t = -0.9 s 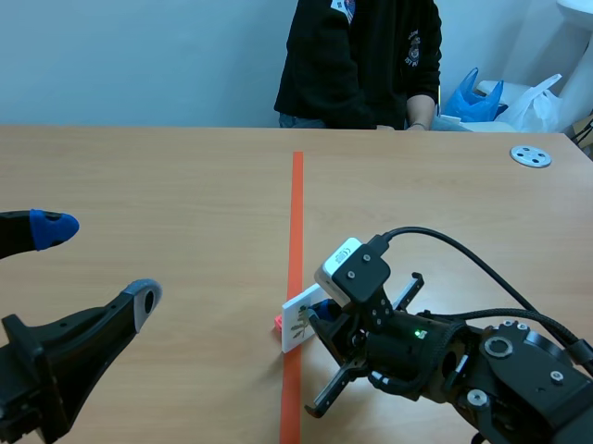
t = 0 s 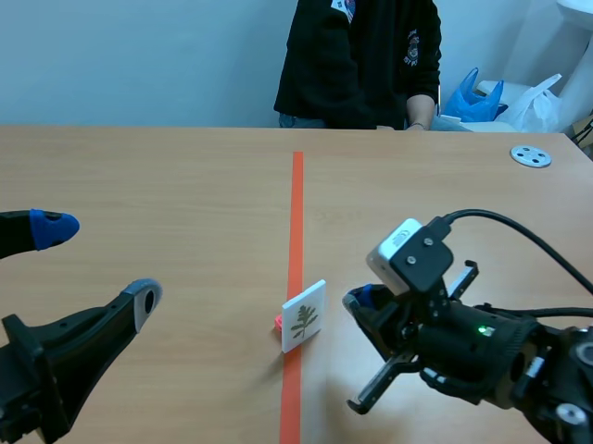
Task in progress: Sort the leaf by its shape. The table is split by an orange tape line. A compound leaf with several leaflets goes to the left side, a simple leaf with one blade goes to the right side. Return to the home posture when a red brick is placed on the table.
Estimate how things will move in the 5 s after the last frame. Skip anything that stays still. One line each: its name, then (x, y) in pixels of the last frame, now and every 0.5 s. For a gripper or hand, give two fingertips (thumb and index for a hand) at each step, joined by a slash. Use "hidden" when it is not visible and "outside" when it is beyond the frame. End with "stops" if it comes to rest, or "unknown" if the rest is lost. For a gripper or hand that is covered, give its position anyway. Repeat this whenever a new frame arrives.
white leaf card with pink brick base: (302, 316) (302, 316) (302, 316) (302, 316) (302, 316) (302, 316) (299, 318) (301, 317) (302, 319) (332, 299) (458, 221)
robot's right gripper: (351, 299)/(351, 299) (485, 286)/(485, 285) outside (568, 278)/outside (480, 283)/(544, 231) (375, 296)/(422, 241) (284, 320)/(327, 261) (275, 325)/(298, 289) (285, 310)/(289, 302) (307, 287)/(309, 284) (460, 201)/(464, 199)

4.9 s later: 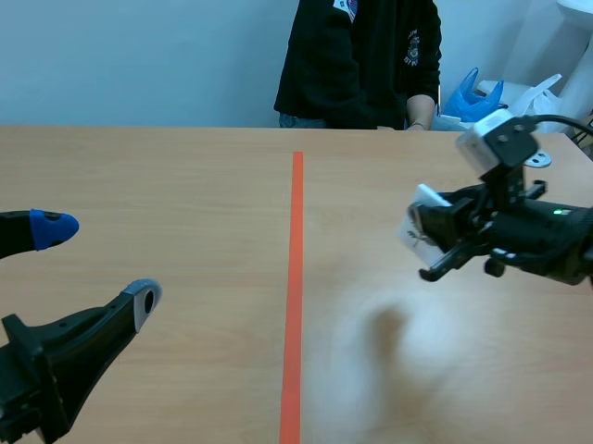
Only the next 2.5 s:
white leaf card with pink brick base: (428, 226) (580, 203) (580, 223) (542, 248) (535, 253) (535, 253)
hand on the right: outside outside (472, 136)/(482, 146) outside (490, 132)/(509, 136) (455, 112)/(474, 117)
robot's right gripper: (421, 207)/(424, 205) (591, 169)/outside (578, 201)/(582, 202) (530, 231)/(554, 234) (533, 196)/outside (512, 213)/outside

